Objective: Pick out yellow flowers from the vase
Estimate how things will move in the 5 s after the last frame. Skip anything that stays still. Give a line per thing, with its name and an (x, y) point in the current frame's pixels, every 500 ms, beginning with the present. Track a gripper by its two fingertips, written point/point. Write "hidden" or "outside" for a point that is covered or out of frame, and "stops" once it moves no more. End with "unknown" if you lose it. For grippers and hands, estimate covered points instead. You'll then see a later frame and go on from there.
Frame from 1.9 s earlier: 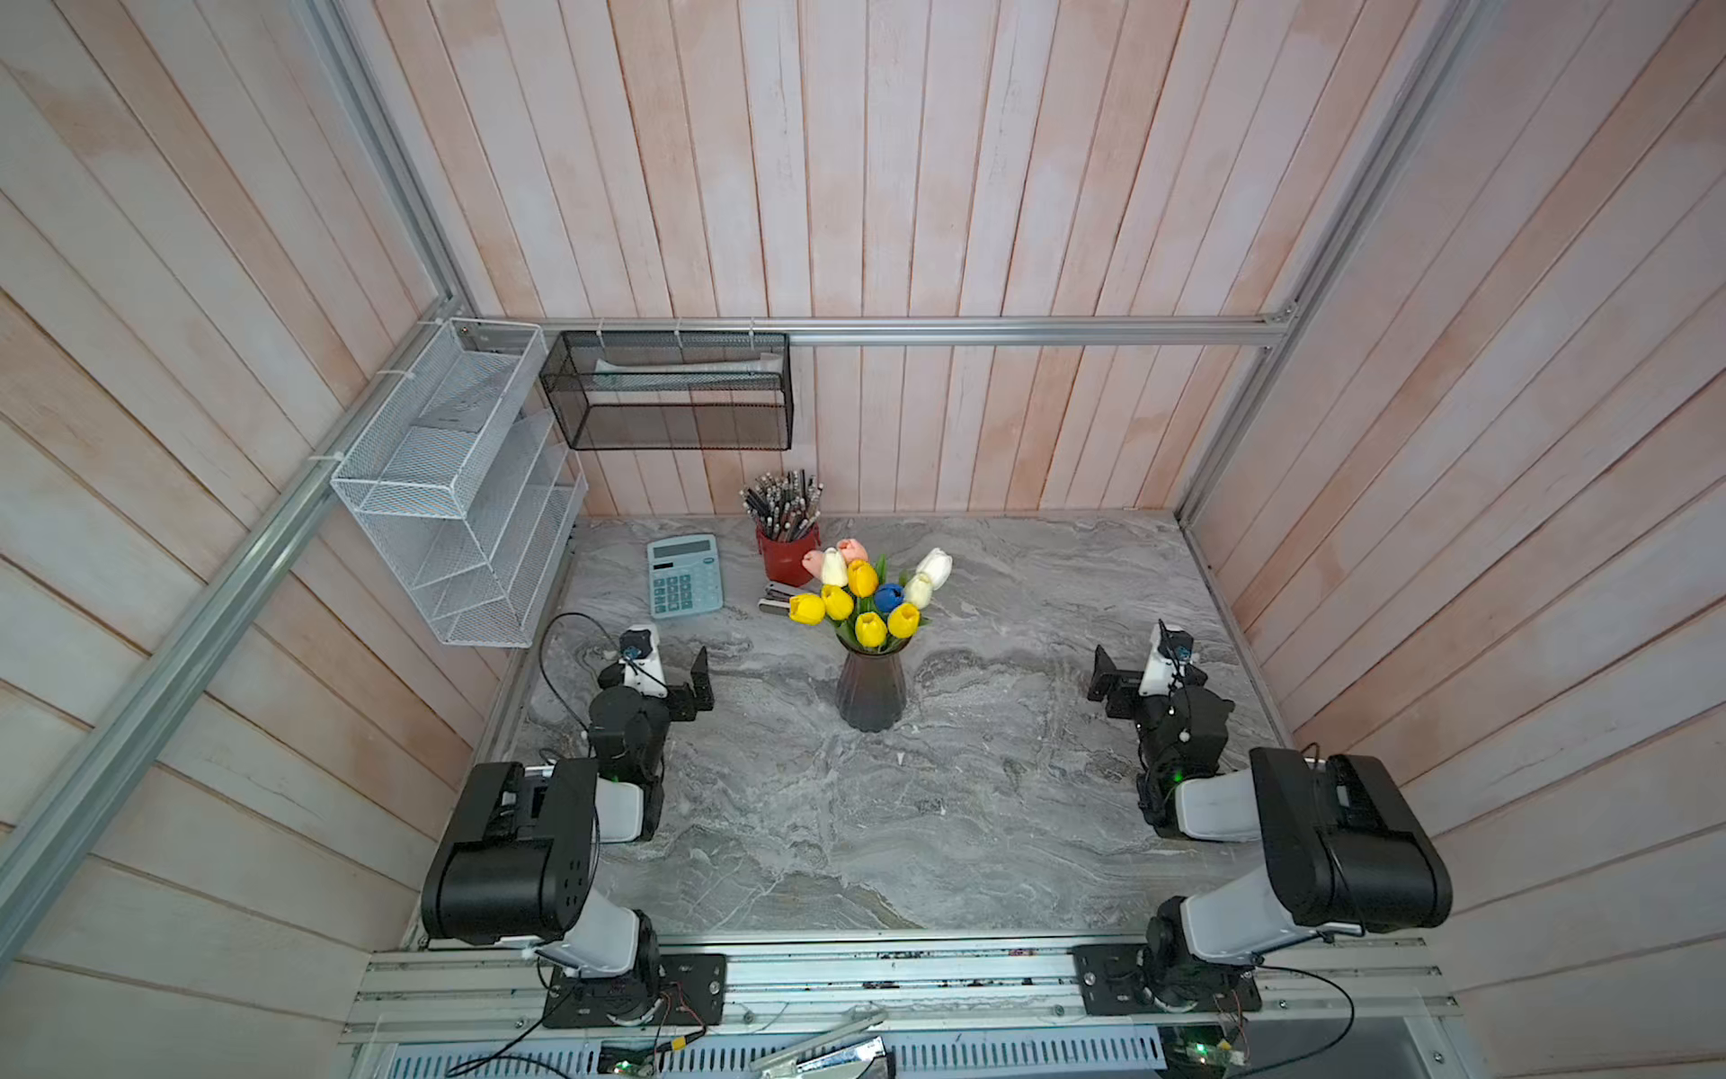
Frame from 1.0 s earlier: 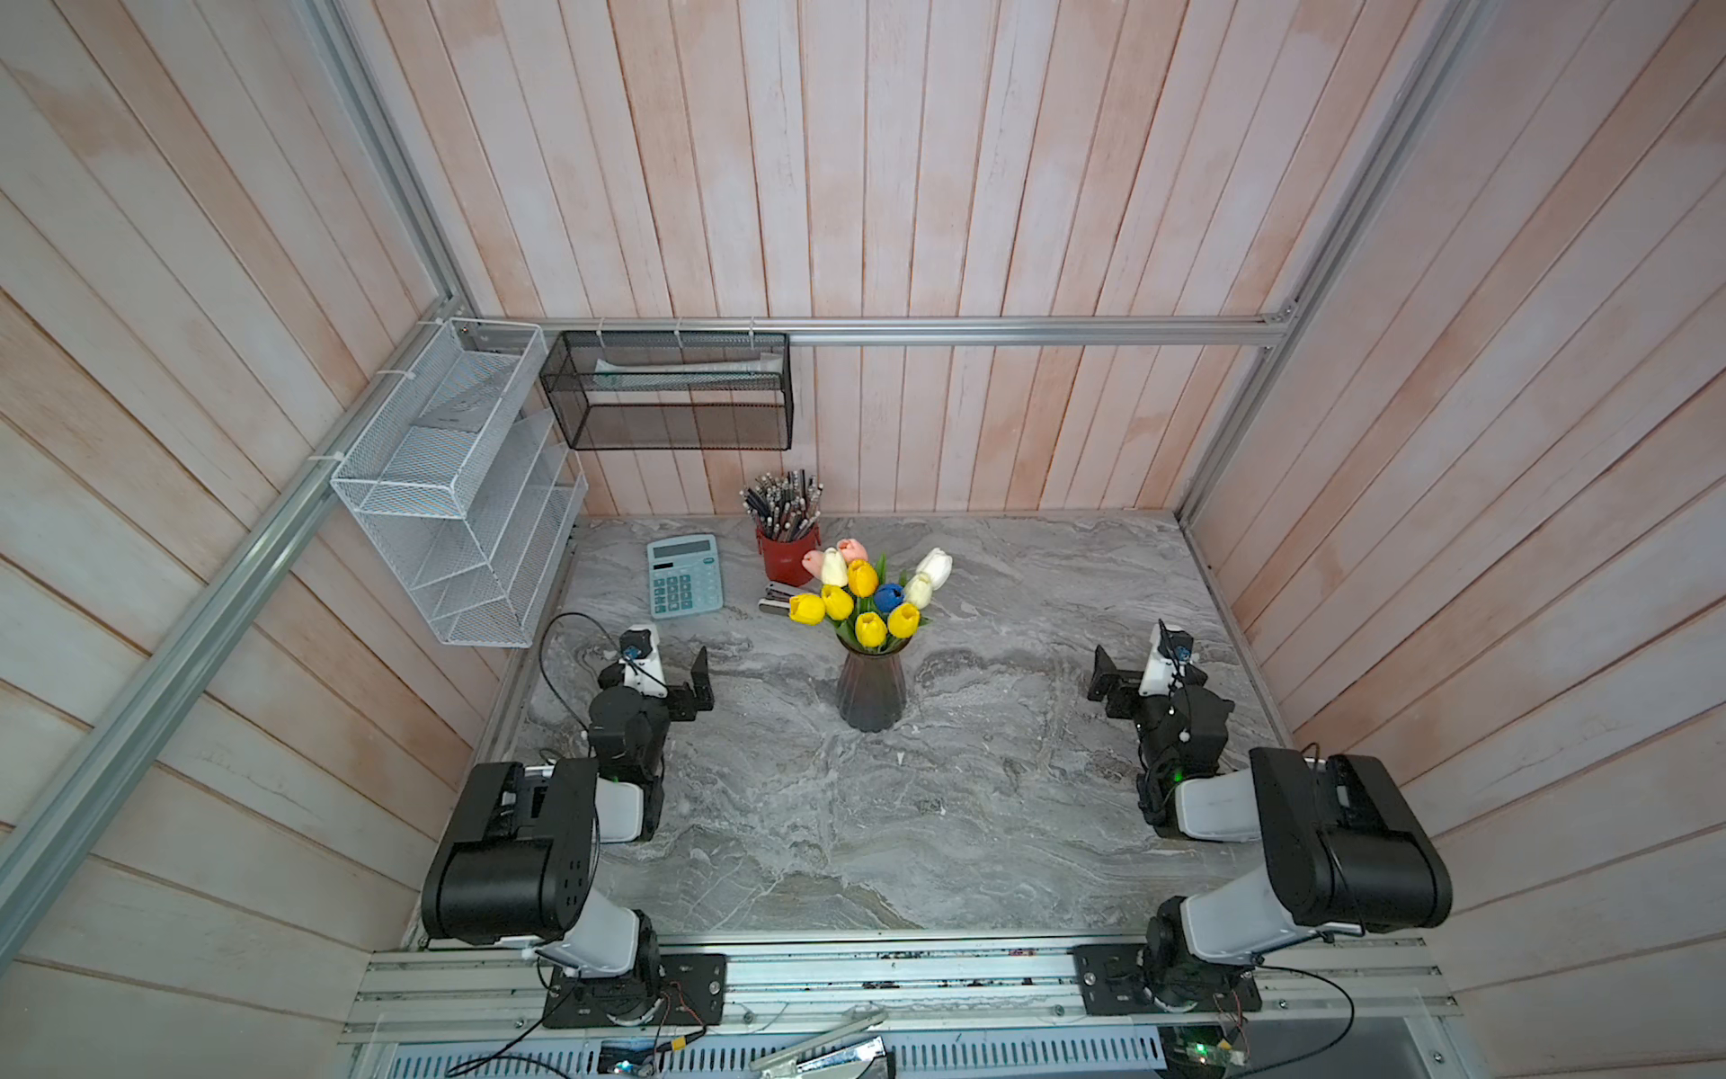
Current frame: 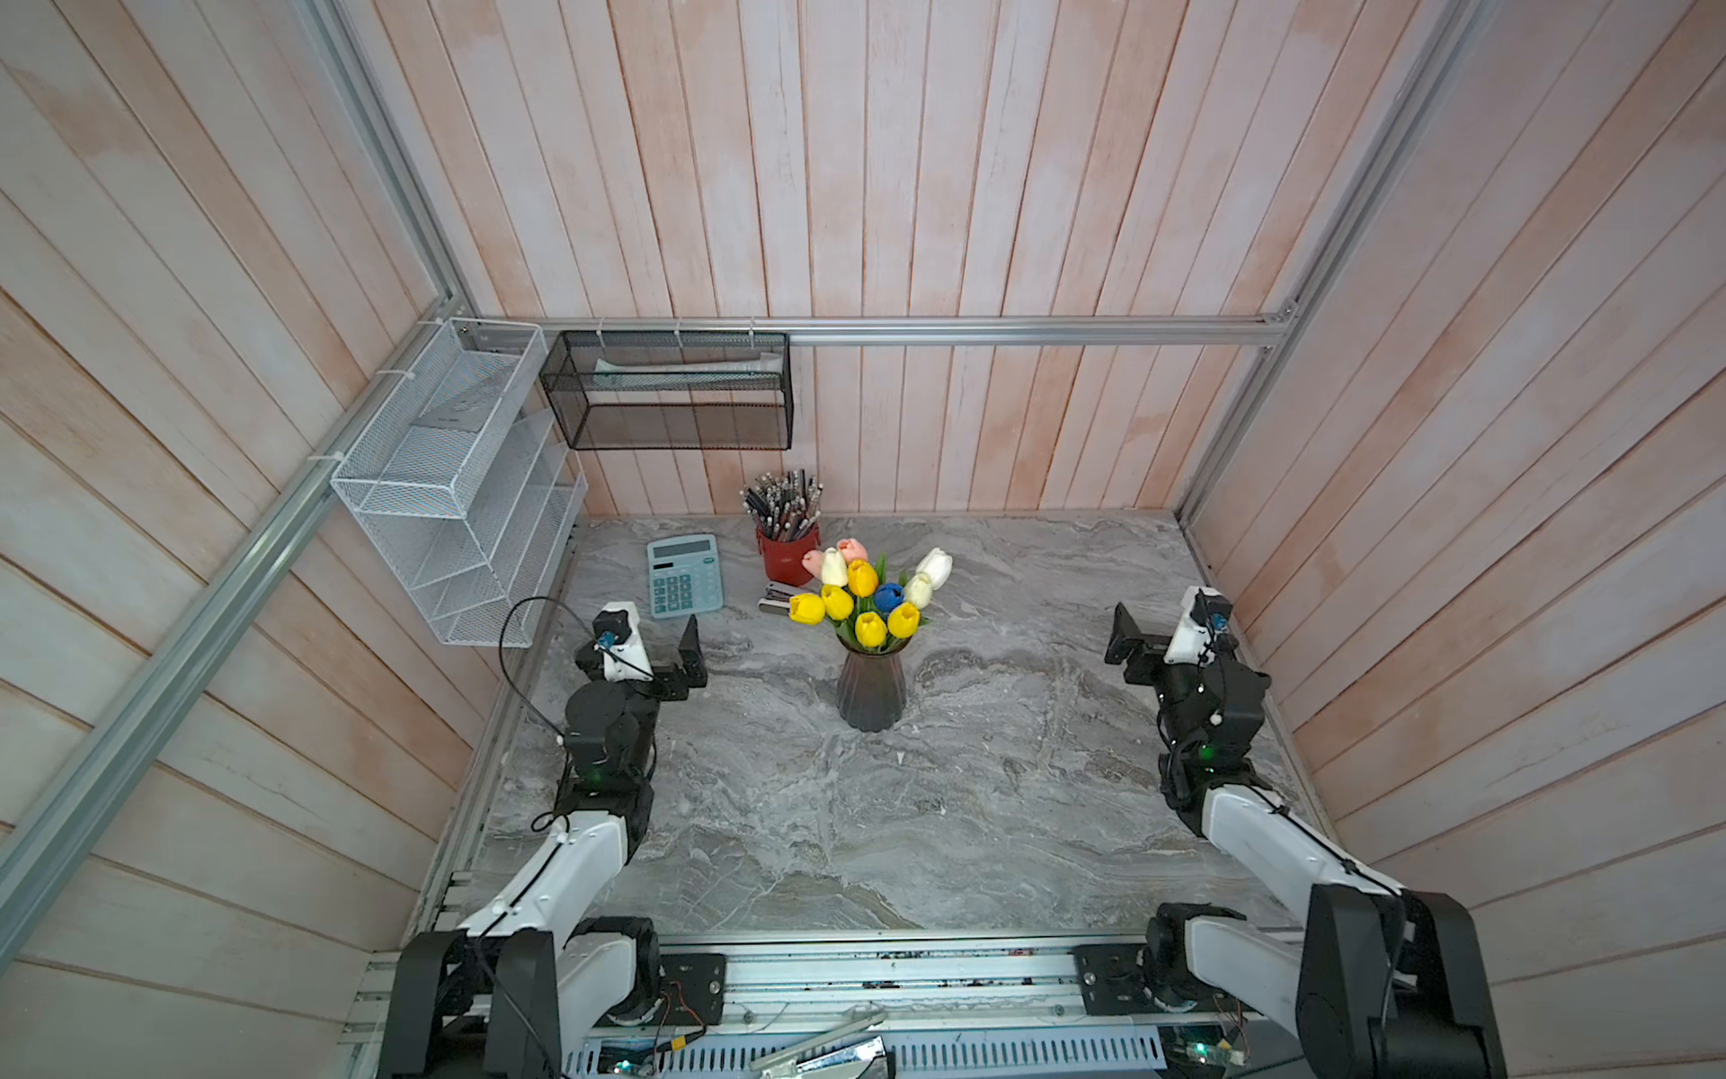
robot's left gripper: (621, 622)/(692, 620) (666, 599)/(727, 601) (702, 606)/(749, 612) (763, 623)/(799, 633) (777, 621)/(803, 627) (797, 617)/(818, 621) (803, 619)/(823, 622) (808, 625)/(828, 628) (811, 624)/(830, 627) stops
robot's right gripper: (1121, 607)/(1191, 614) (1047, 602)/(1107, 589) (1013, 618)/(1064, 594) (982, 629)/(1005, 611) (922, 652)/(936, 637) (901, 645)/(912, 633) (888, 636)/(896, 626) (889, 627)/(895, 620) (892, 620)/(894, 619) (896, 615)/(897, 614) (917, 602)/(918, 600)

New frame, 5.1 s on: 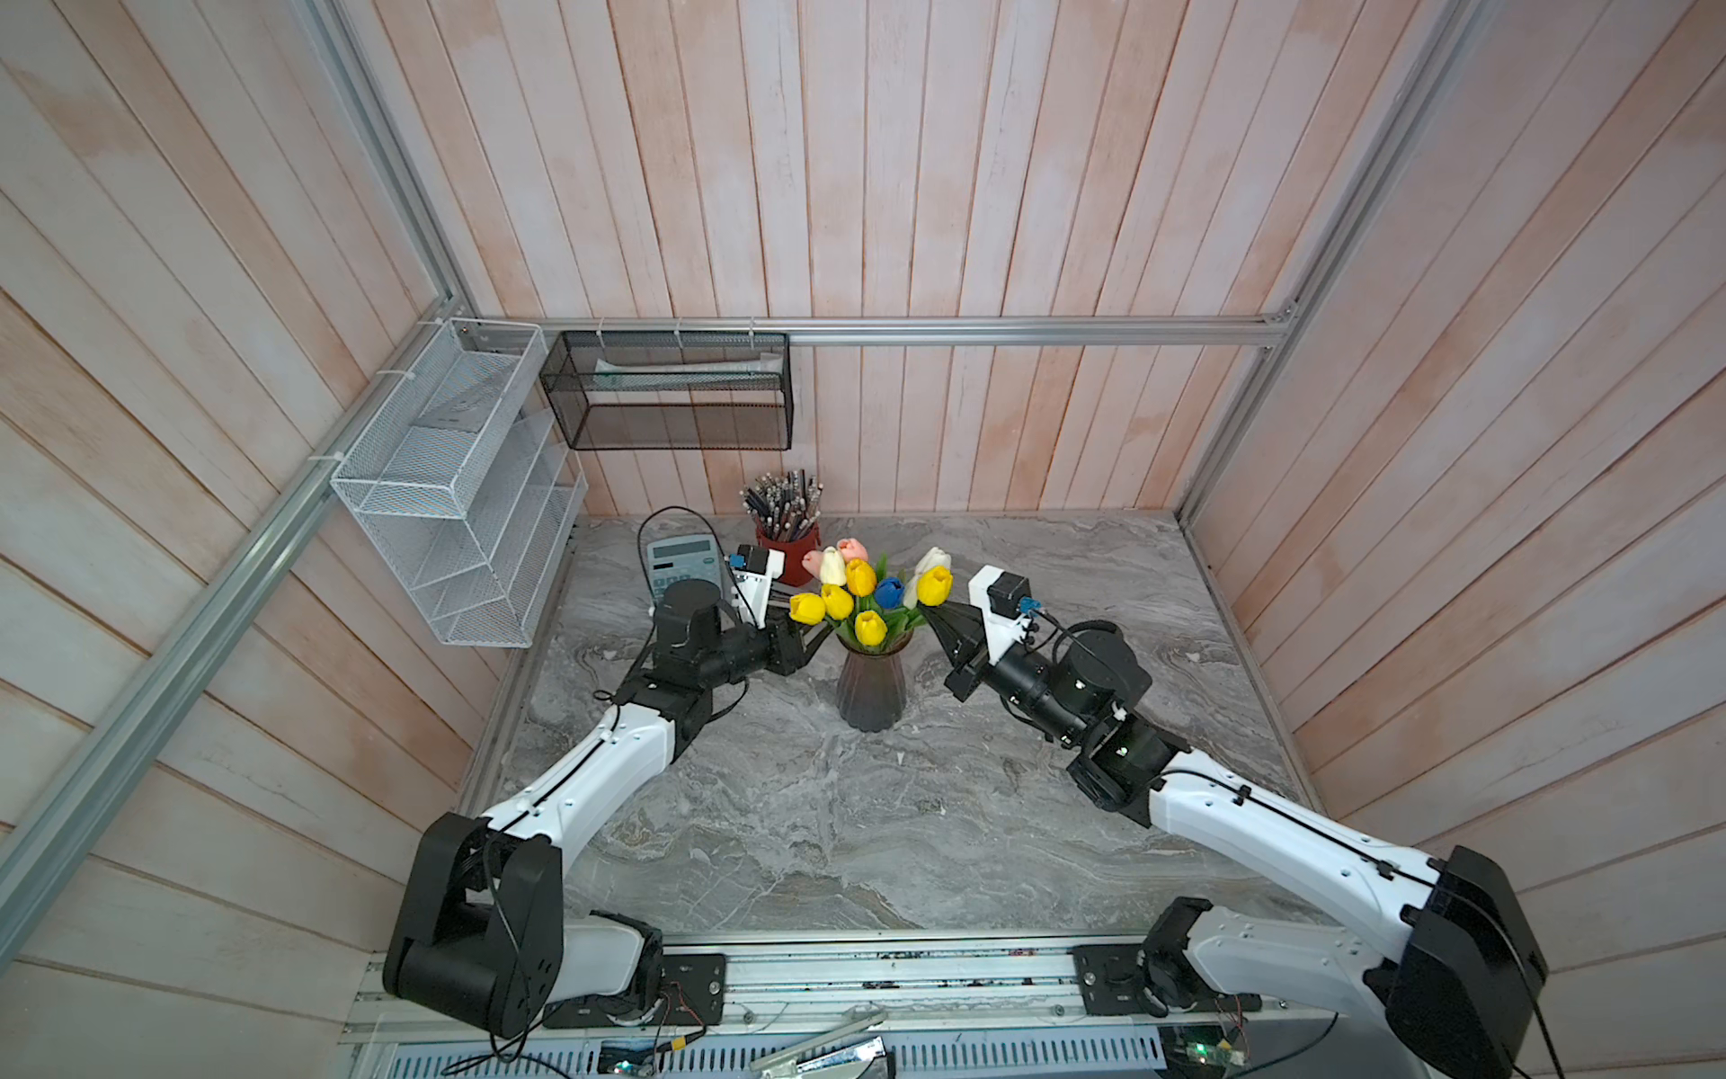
yellow tulip: (912, 612) (926, 595) (938, 585) (1004, 553) (1117, 504) (1112, 514) (1130, 585) (1131, 629) (1140, 650) stops
robot's right gripper: (920, 601)/(921, 599) (942, 570)/(944, 569) (962, 557)/(963, 556) (1020, 528)/(1021, 526) (1142, 486)/(1144, 485) (1121, 462)/(1123, 462) (1131, 540)/(1133, 540) (1130, 562)/(1132, 562) (1128, 582)/(1129, 582) (1128, 589)/(1130, 589) (1128, 597)/(1129, 597)

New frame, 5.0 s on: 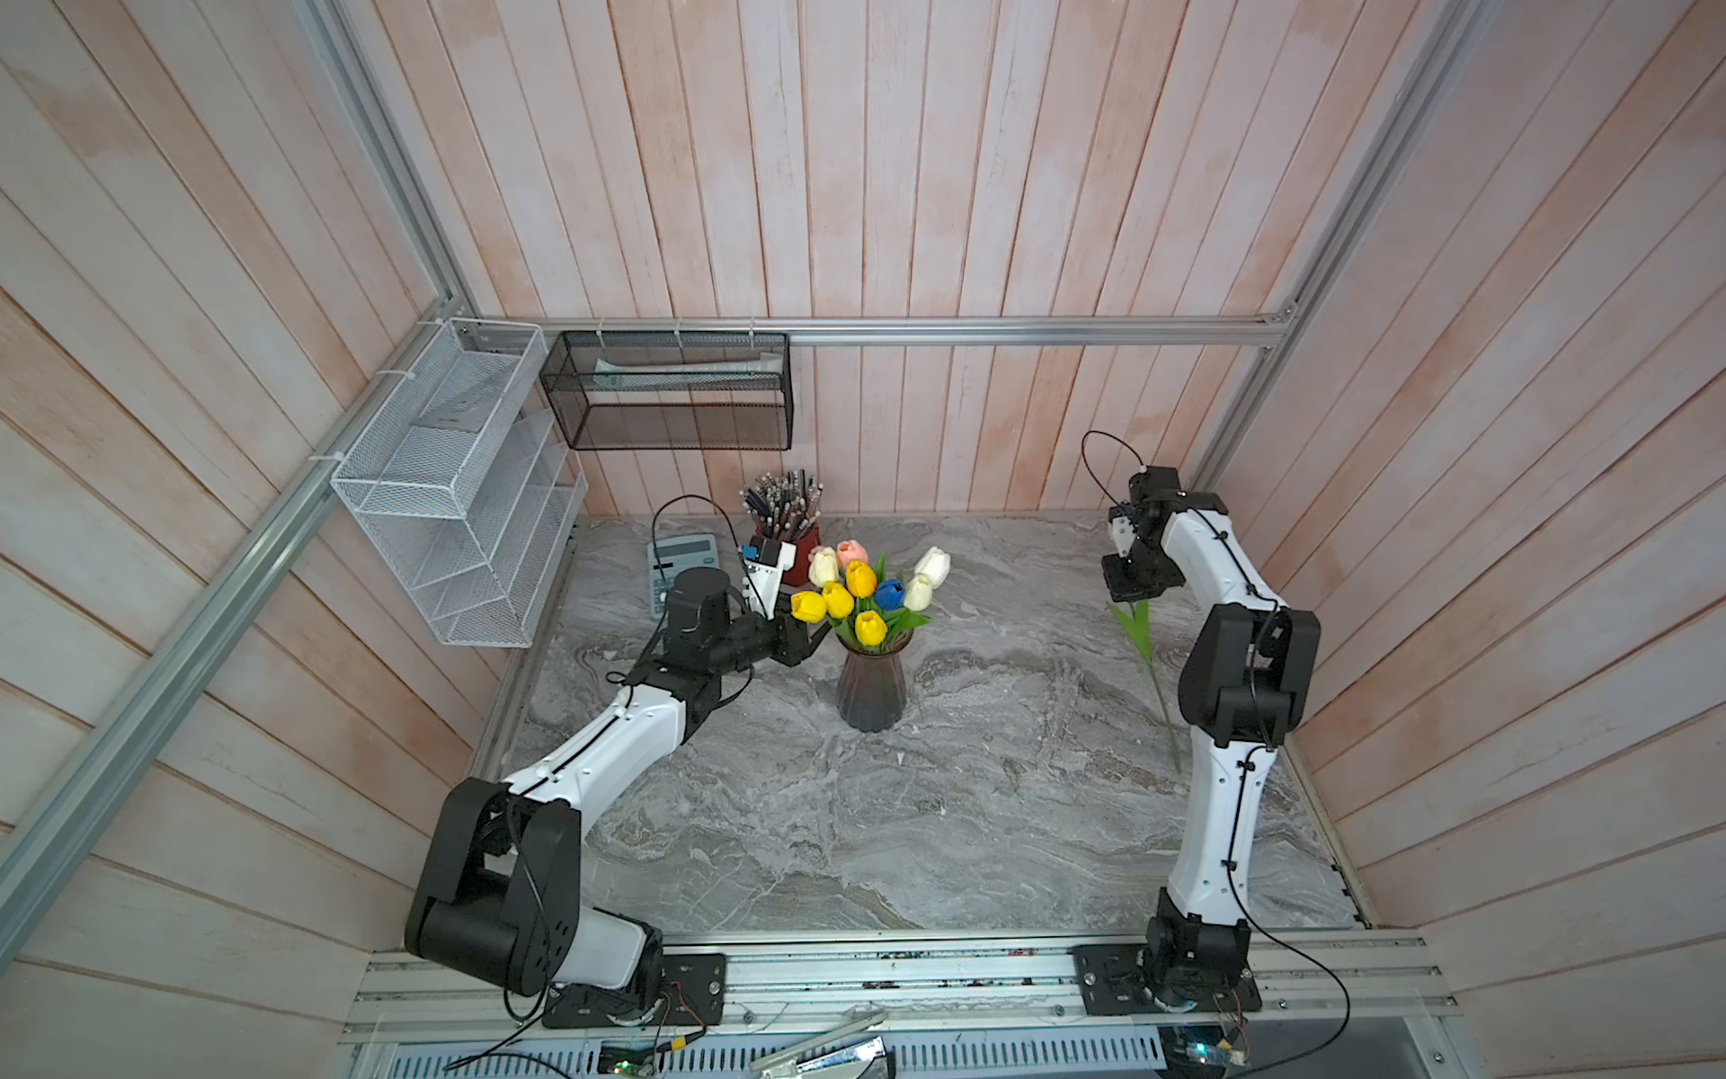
robot's right gripper: (1127, 597)/(1129, 597) (1131, 593)/(1132, 592) (1125, 597)/(1126, 597) (1123, 597)/(1129, 597) (1113, 585)/(1124, 584) (1060, 567)/(1078, 563) (992, 631)/(1003, 618) (916, 666)/(922, 656) (894, 638)/(900, 629) (876, 643)/(881, 634) (868, 643)/(874, 632)

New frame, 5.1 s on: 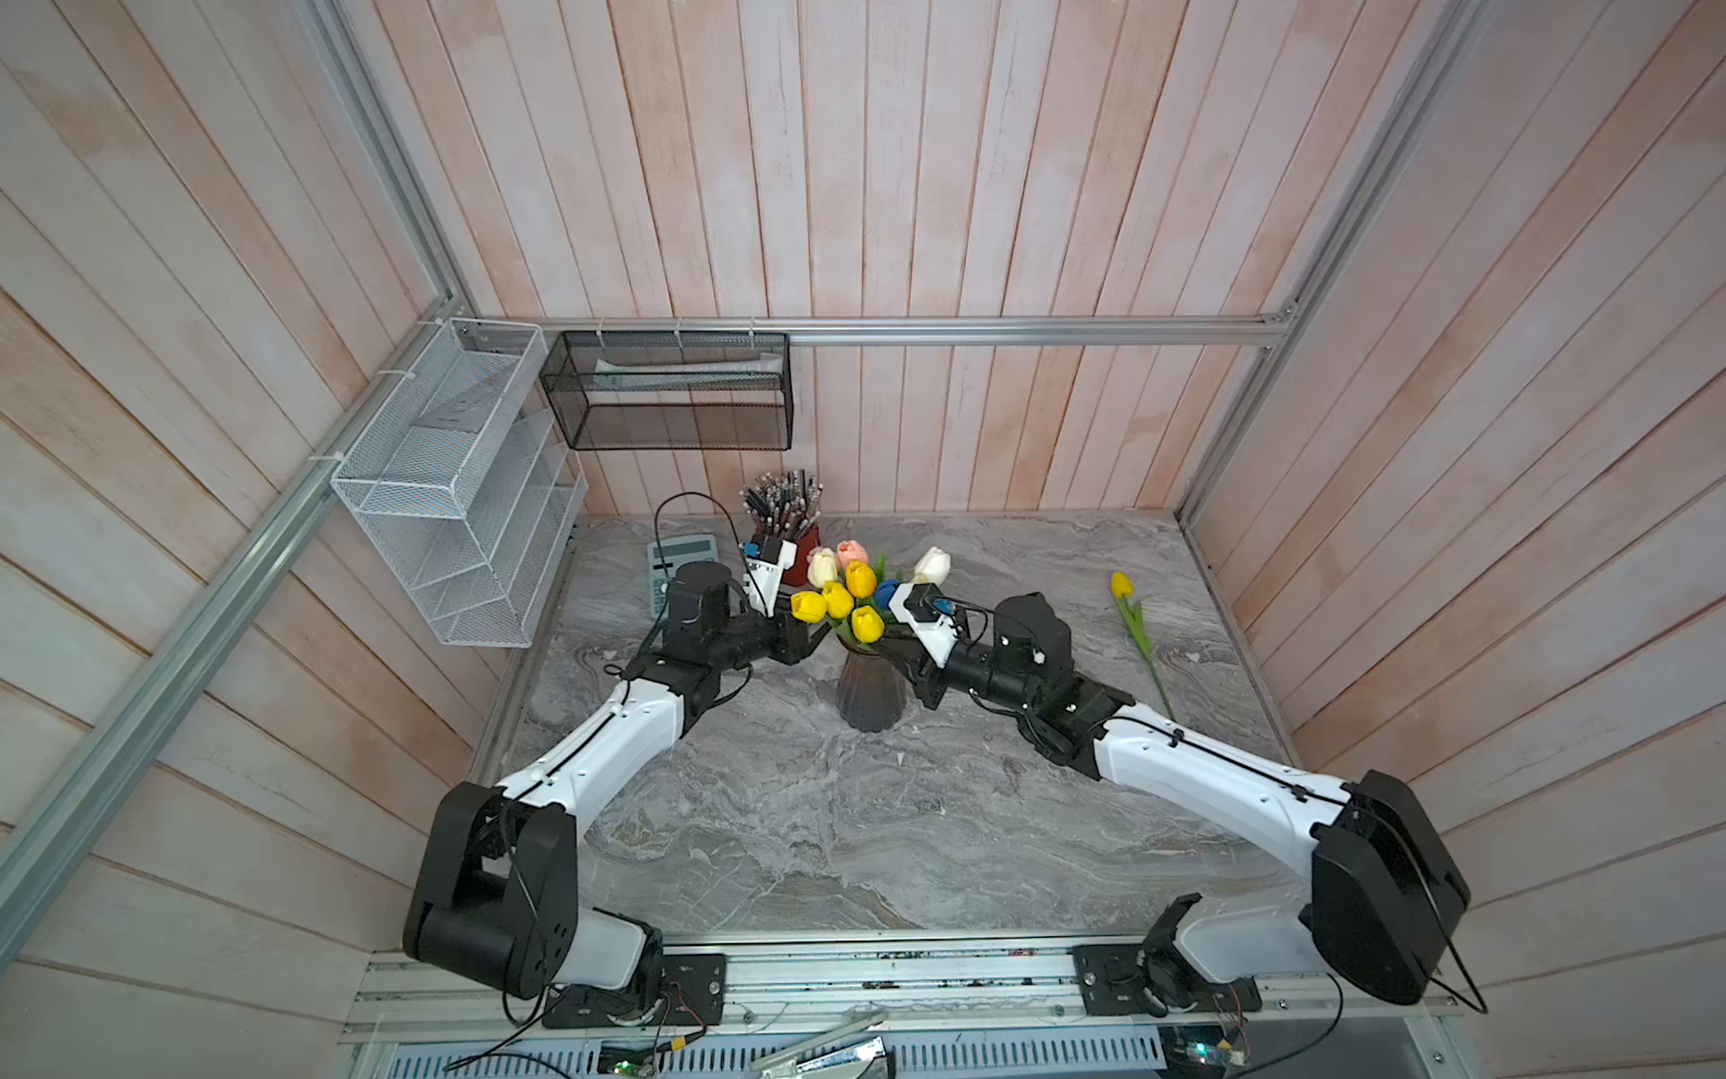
yellow tulip: (868, 645) (866, 641) (866, 636) (870, 632) (877, 625) (889, 617) (904, 608) (940, 595) (1000, 568) (1093, 506) (1146, 497)
robot's right gripper: (868, 640)/(875, 628) (855, 638)/(863, 625) (854, 625)/(858, 619) (861, 621)/(863, 619) (870, 613)/(872, 611) (882, 608)/(883, 605) (904, 597)/(906, 592) (937, 593)/(939, 589) (1001, 551)/(1004, 547) (1129, 440)/(1133, 439) (1143, 430)/(1148, 429)

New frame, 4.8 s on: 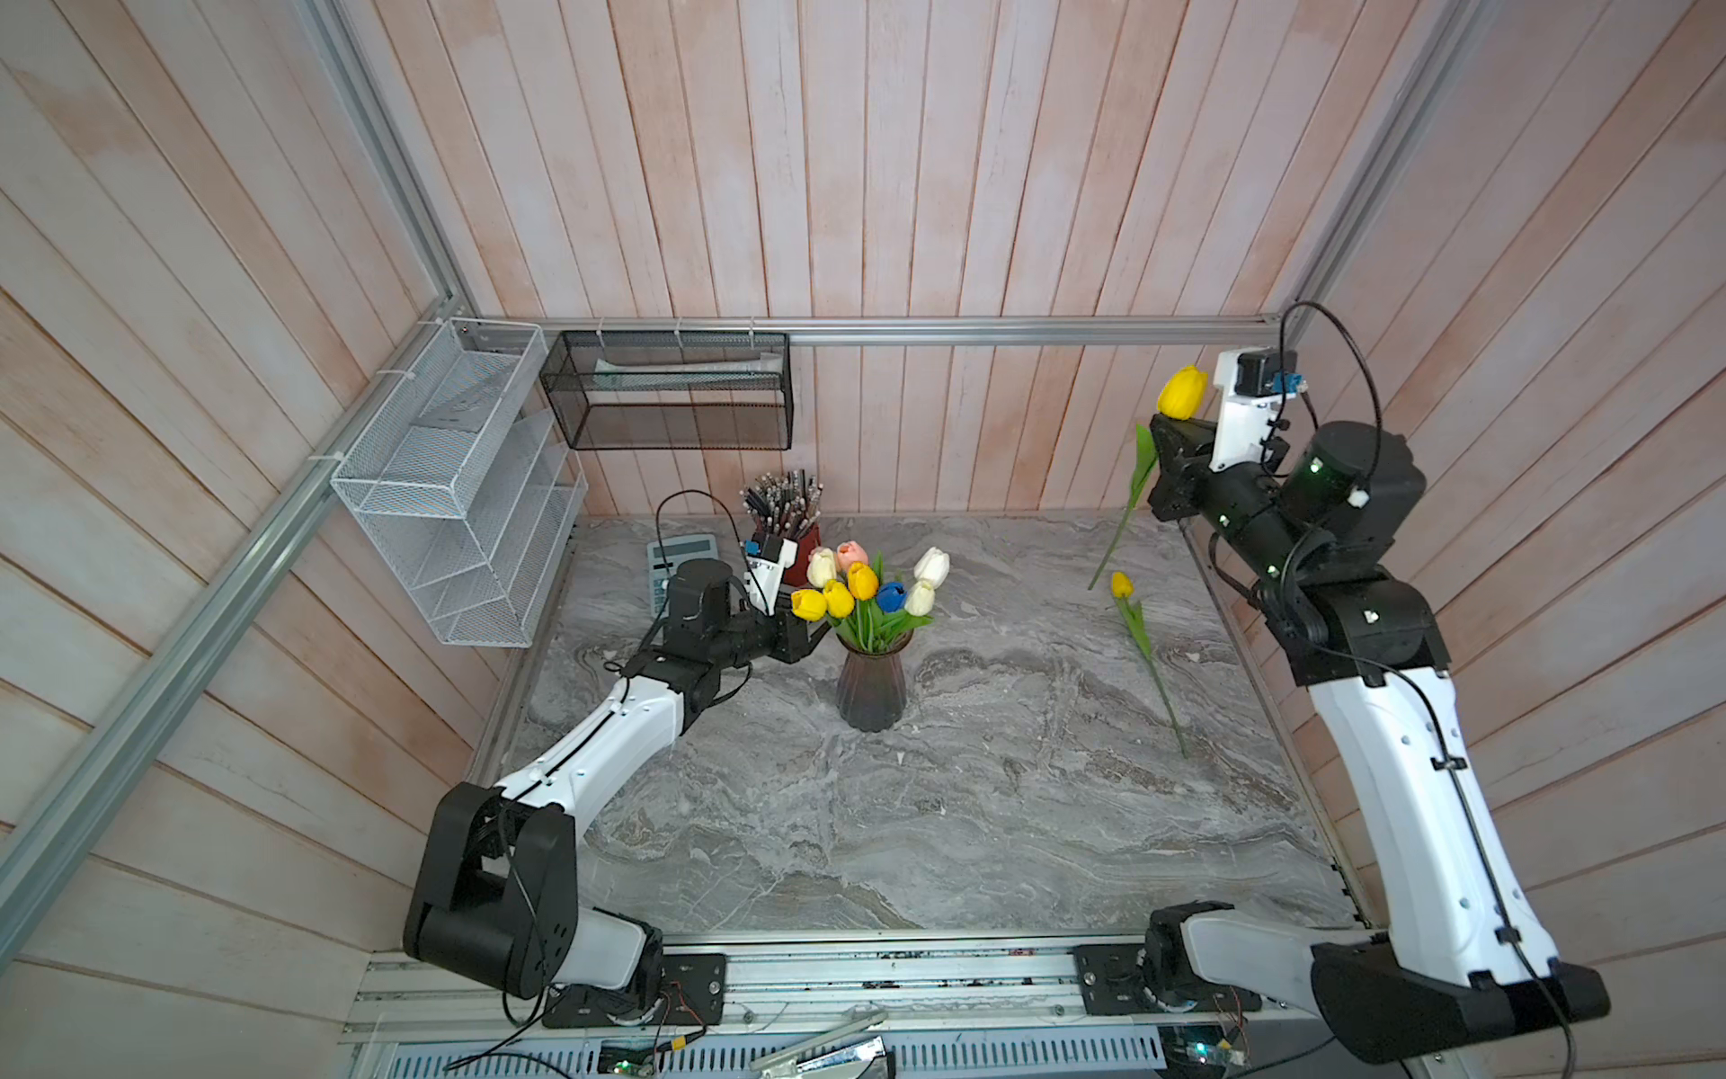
yellow tulip: (1149, 469) (1141, 539) (1137, 603) (1134, 638) (1120, 654) stops
robot's right gripper: (1153, 420)/(1158, 419) (1127, 474)/(1131, 474) (1128, 547)/(1132, 547) (1105, 588)/(1108, 587) (1095, 597)/(1098, 596) (1091, 599)/(1096, 598) (1084, 608)/(1096, 607) (1069, 575)/(1093, 571) (1012, 618)/(1025, 601) (913, 668)/(920, 651) (873, 633)/(882, 621)

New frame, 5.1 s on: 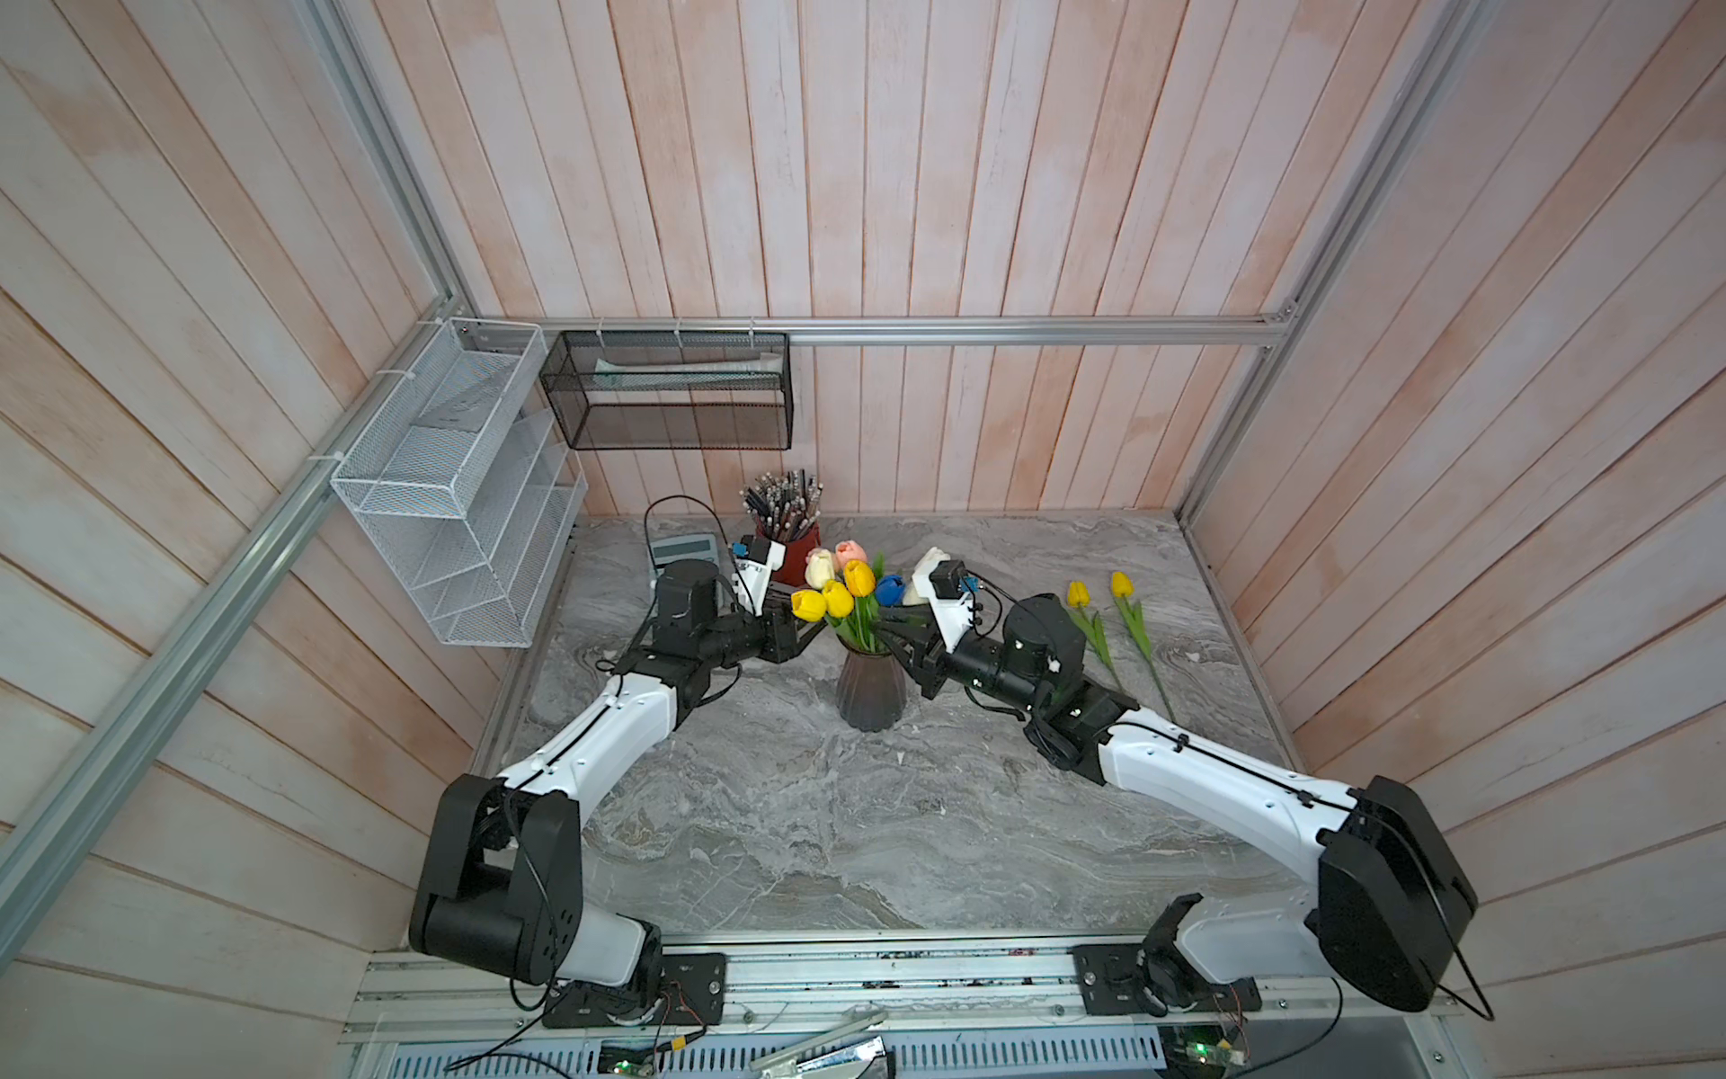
golden yellow tulip: (863, 604) (860, 604) (858, 604) (860, 604) (860, 604) (861, 603) (868, 597) (878, 590) (906, 578) (971, 553) (1056, 507)
robot's right gripper: (870, 624)/(879, 612) (863, 608)/(875, 597) (854, 610)/(866, 598) (852, 611)/(863, 600) (855, 598)/(864, 590) (854, 591)/(857, 588) (864, 578)/(866, 577) (881, 564)/(883, 562) (908, 552)/(910, 550) (987, 518)/(989, 516) (1071, 472)/(1074, 471)

